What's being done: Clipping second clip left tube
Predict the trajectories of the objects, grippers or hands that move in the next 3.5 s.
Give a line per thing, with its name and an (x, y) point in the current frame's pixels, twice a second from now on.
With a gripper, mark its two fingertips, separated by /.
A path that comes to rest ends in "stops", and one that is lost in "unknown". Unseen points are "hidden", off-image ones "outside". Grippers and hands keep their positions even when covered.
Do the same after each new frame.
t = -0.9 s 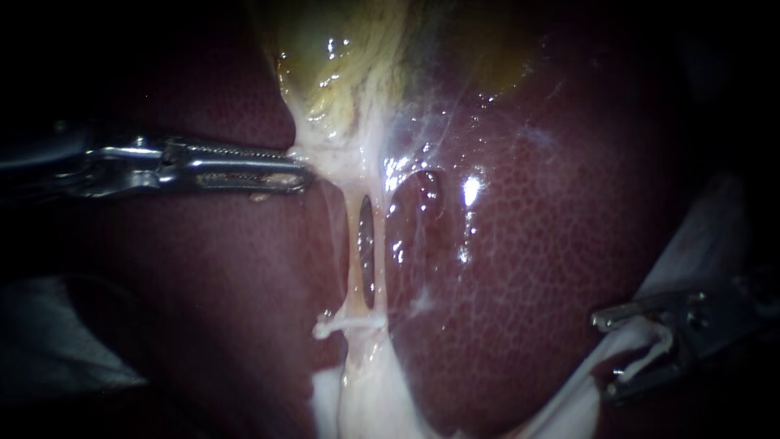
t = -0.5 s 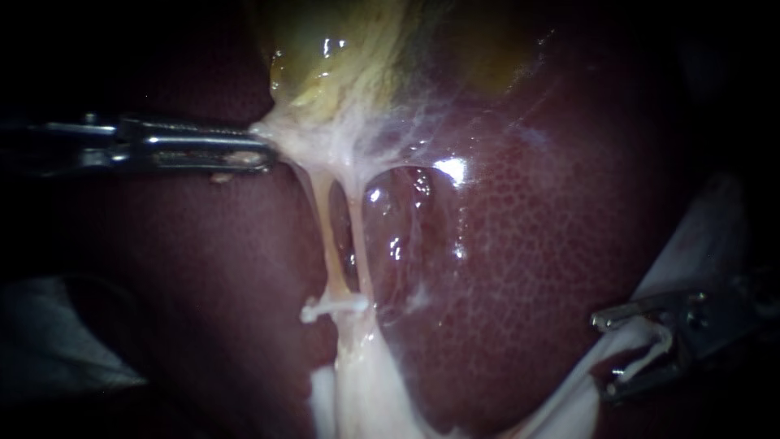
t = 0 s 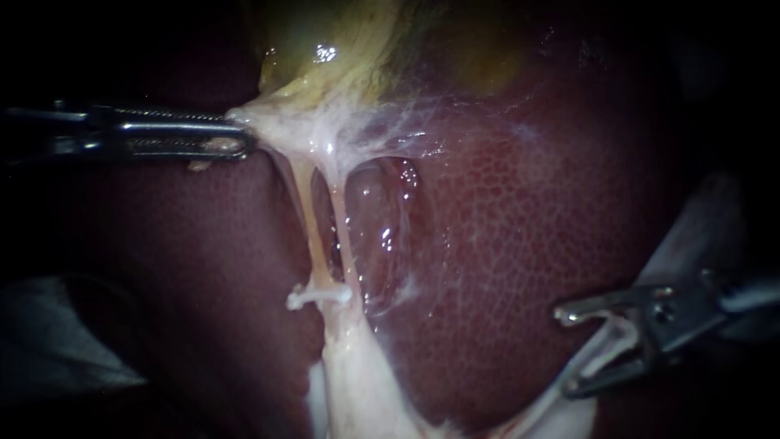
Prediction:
white surgical clip: (613, 340) (477, 300) (426, 288) (375, 277) (340, 283) (316, 296) (305, 305) (305, 302)
white surgical clip: (319, 296) (321, 296) (321, 296) (321, 296) (319, 296) (313, 310) (311, 327) (308, 329)
right gripper: (556, 315)/(565, 390) (425, 270)/(423, 350) (381, 262)/(375, 332) (336, 254)/(328, 313) (300, 260)/(290, 320) (271, 274)/(269, 334) (260, 298)/(261, 336) (260, 304)/(261, 320)

